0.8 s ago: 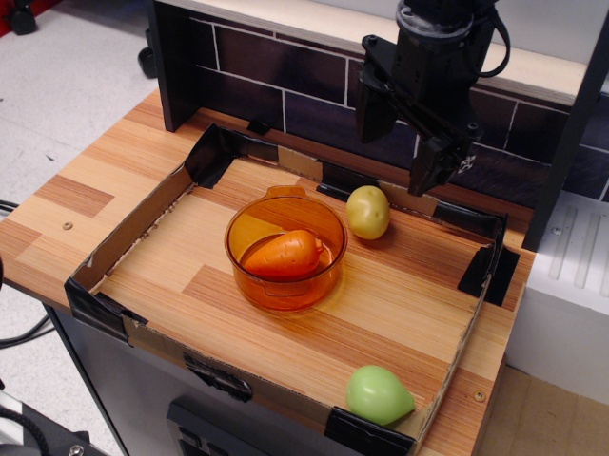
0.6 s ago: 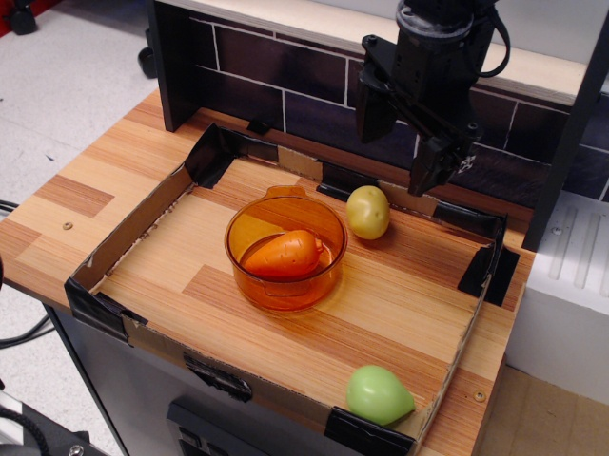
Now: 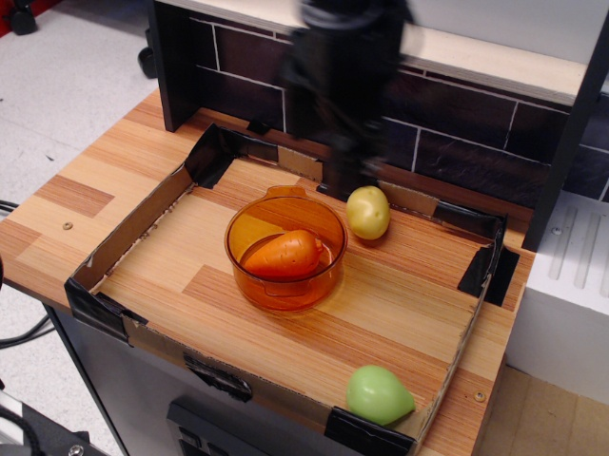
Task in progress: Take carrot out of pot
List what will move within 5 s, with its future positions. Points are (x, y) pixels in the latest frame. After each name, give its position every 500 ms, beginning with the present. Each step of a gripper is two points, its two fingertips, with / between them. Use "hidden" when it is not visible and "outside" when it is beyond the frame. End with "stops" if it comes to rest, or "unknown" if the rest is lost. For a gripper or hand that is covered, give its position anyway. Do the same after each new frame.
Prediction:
orange toy carrot: (285, 255) (285, 255) (285, 255) (285, 255) (284, 252) (286, 227) (254, 172) (203, 185) (161, 235) (154, 254) (153, 264)
black robot gripper: (299, 136)/(344, 191) (259, 170)/(289, 227) (266, 200)/(289, 258) (266, 218)/(288, 274) (267, 235)/(287, 276) (270, 216)/(289, 250) (237, 162)/(258, 194) (188, 176)/(204, 209) (148, 227)/(157, 261) (138, 226)/(149, 266) (133, 203)/(149, 250)

